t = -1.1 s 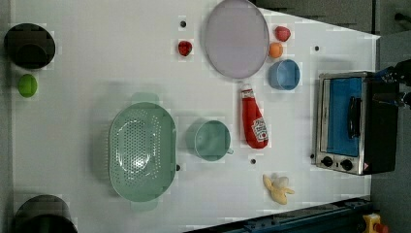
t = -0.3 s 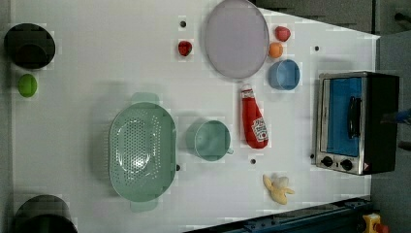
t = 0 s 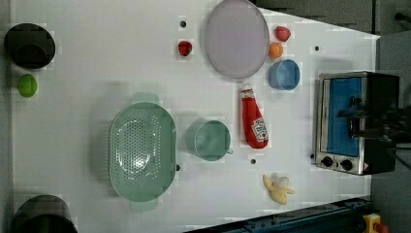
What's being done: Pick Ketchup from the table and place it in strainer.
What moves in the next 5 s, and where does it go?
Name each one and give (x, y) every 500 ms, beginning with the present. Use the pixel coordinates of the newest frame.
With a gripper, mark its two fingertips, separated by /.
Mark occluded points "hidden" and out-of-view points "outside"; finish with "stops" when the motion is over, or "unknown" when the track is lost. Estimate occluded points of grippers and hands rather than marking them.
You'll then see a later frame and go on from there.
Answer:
red ketchup bottle: (254, 120) (254, 120) (254, 120) (254, 120) (253, 120) (255, 118) (272, 116) (285, 114) (218, 145) (162, 163) (140, 157)
black two-finger gripper: (338, 114)/(354, 134) (300, 127)/(322, 131) (281, 130)/(302, 130) (265, 130)/(284, 130) (248, 131)/(266, 130) (247, 131)/(263, 130) (263, 131)/(279, 130) (272, 132)/(291, 131) (204, 164)/(225, 162) (151, 183)/(172, 181) (135, 173)/(156, 171)

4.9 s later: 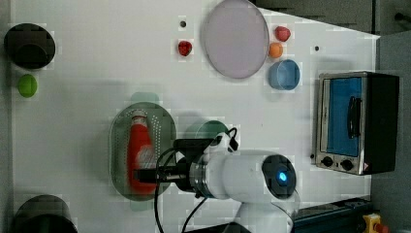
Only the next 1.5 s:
black two-finger gripper: (134, 174)/(153, 173) (143, 166)/(168, 165) (197, 128)/(222, 134) (318, 107)/(336, 130)

